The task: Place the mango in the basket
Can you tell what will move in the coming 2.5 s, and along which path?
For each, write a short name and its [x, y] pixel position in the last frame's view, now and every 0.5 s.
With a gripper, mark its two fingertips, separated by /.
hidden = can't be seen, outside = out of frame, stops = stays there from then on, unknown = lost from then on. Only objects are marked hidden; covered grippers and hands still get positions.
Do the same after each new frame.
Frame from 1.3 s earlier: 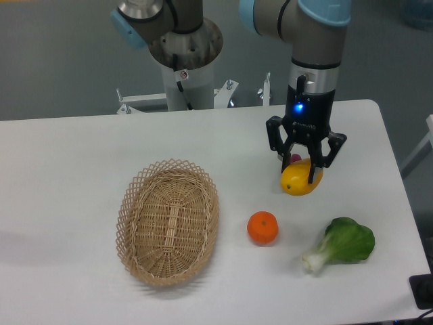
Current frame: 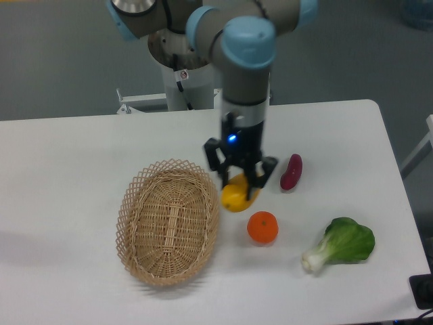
yellow mango: [240, 193] [193, 213] [174, 217] [168, 226] stops
gripper: [246, 197]/[226, 190] [197, 220]/[181, 211] [176, 228]/[161, 217] [177, 233]/[151, 213] [197, 239]/[165, 220] [276, 226]/[234, 214]

